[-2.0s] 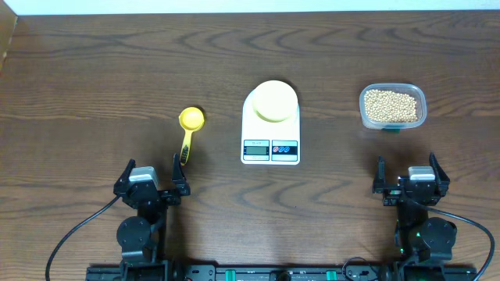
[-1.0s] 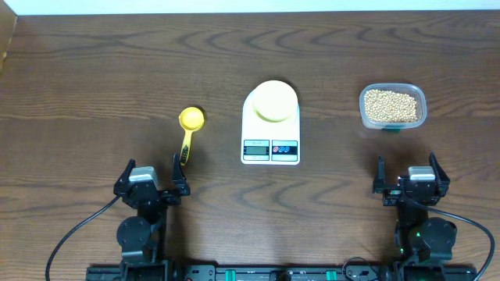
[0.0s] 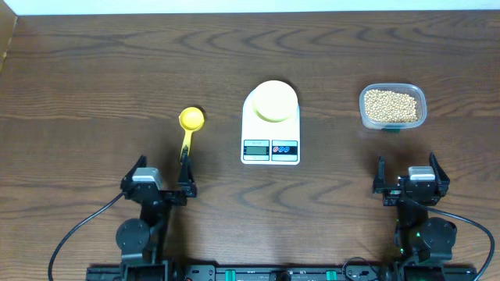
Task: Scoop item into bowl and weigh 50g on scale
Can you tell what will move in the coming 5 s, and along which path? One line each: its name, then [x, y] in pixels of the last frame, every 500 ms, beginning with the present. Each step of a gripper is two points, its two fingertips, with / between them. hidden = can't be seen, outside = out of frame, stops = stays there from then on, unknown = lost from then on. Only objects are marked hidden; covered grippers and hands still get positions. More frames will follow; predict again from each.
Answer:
robot's left gripper: [147, 154]/[187, 157] [144, 140]/[191, 152] [160, 126]/[198, 133] [147, 141]/[180, 127] [169, 142]/[200, 137] [179, 140]/[205, 138] [184, 139]/[201, 138] [187, 139]/[197, 138] [192, 139]/[198, 138] [198, 138]/[199, 138] [200, 133]/[201, 133]

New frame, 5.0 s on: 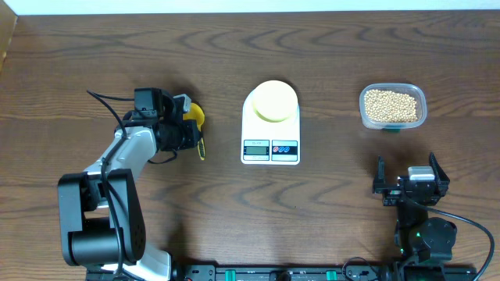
yellow measuring scoop: [196, 126] [199, 127] [201, 128] [203, 129] [203, 129] [202, 129] [201, 130] [200, 131] [197, 108] [193, 68] [195, 45]
robot's left gripper: [200, 133]/[201, 133] [199, 125]/[200, 125] [204, 137]/[206, 137] [200, 142]/[210, 140] [200, 138]/[215, 134] [203, 138]/[219, 132] [203, 137]/[211, 134] [209, 137]/[210, 137] [203, 114]/[204, 114] [202, 78]/[203, 77] [203, 55]/[203, 55]
robot's right gripper: [380, 157]/[427, 155] [380, 157]/[427, 155] [380, 157]/[427, 155] [380, 157]/[427, 155] [380, 157]/[427, 155] [380, 157]/[427, 155] [380, 157]/[427, 155] [380, 157]/[427, 155] [380, 157]/[427, 155] [380, 157]/[427, 155] [372, 152]/[422, 143]

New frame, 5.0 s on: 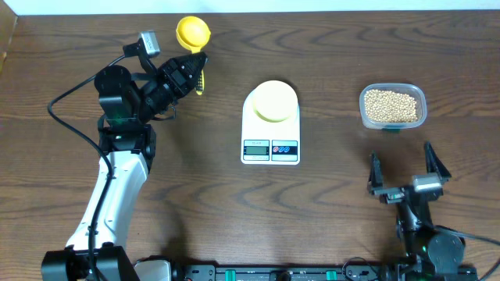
yellow measuring scoop: [195, 45] [207, 39] [220, 33] [229, 31] [239, 30] [241, 27] [240, 26] [242, 25] [245, 31] [245, 49] [236, 66]
robot's left gripper: [203, 55]/[203, 55] [221, 52]/[221, 52] [226, 44]/[227, 43] [233, 38]/[234, 38] [249, 40]/[250, 40] [248, 37]/[248, 36] [247, 36]/[247, 35] [247, 38]/[249, 34] [231, 44]/[235, 34] [223, 49]/[229, 41] [217, 60]/[229, 55]
robot's right gripper: [372, 152]/[422, 143] [380, 124]/[435, 101] [329, 91]/[346, 44] [262, 63]/[270, 70] [254, 58]/[258, 66] [248, 65]/[251, 71] [247, 68]/[248, 70] [247, 69]/[247, 69] [259, 66]/[259, 66] [259, 85]/[259, 85] [254, 100]/[254, 100]

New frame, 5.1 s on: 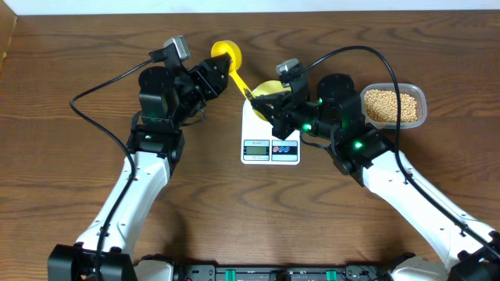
yellow measuring scoop: [234, 69] [236, 75] [236, 75] [236, 75] [238, 71] [241, 62] [249, 71] [252, 73] stops
robot's left gripper: [214, 61]/[227, 57] [210, 59]/[221, 56] [211, 60]/[221, 58] [217, 60]/[219, 60] [218, 60]/[219, 59] [222, 61]/[222, 61] [230, 63]/[231, 63] stops
robot's right gripper: [254, 102]/[254, 102] [256, 107]/[256, 107] [257, 109]/[257, 109] [258, 107]/[258, 107] [246, 110]/[259, 98] [263, 89]/[281, 75] [265, 96]/[281, 86] [267, 96]/[280, 89] [272, 92]/[279, 89] stops

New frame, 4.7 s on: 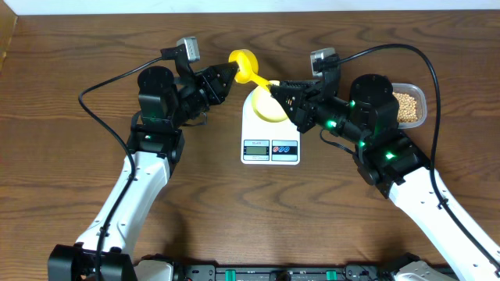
yellow measuring scoop: [253, 73] [253, 73] [253, 73] [263, 61] [297, 49] [321, 52] [350, 55] [400, 73] [412, 82] stops
robot's left gripper: [234, 64]/[235, 64] [234, 64]/[235, 64] [234, 64]/[235, 64] [225, 66]/[245, 63] [225, 66]/[246, 62] [224, 66]/[246, 62] [224, 66]/[246, 62] [224, 67]/[246, 62] [224, 67]/[246, 62] [225, 67]/[245, 62] [239, 114]/[266, 112]
robot's right gripper: [273, 89]/[279, 86] [274, 89]/[279, 87] [276, 88]/[276, 88] [282, 80]/[282, 80] [316, 60]/[316, 60] [334, 70]/[334, 70] [354, 72]/[354, 72] [412, 94]/[412, 94] [419, 96]/[419, 96] [415, 96]/[415, 96] [416, 94]/[416, 94]

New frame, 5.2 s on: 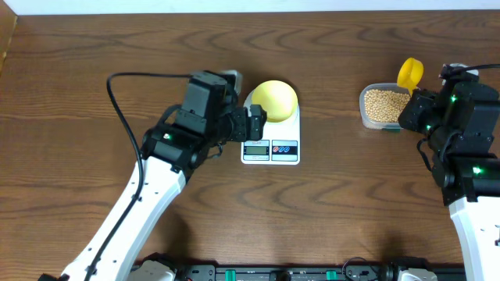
robot's left gripper: [230, 111]/[265, 114] [230, 128]/[267, 129] [247, 143]/[281, 144] [242, 141]/[276, 142] [244, 144]/[278, 146] [244, 146]/[277, 149] [244, 146]/[277, 148] [245, 147]/[279, 150] [189, 134]/[229, 130] [133, 140]/[170, 125] [137, 143]/[173, 129]

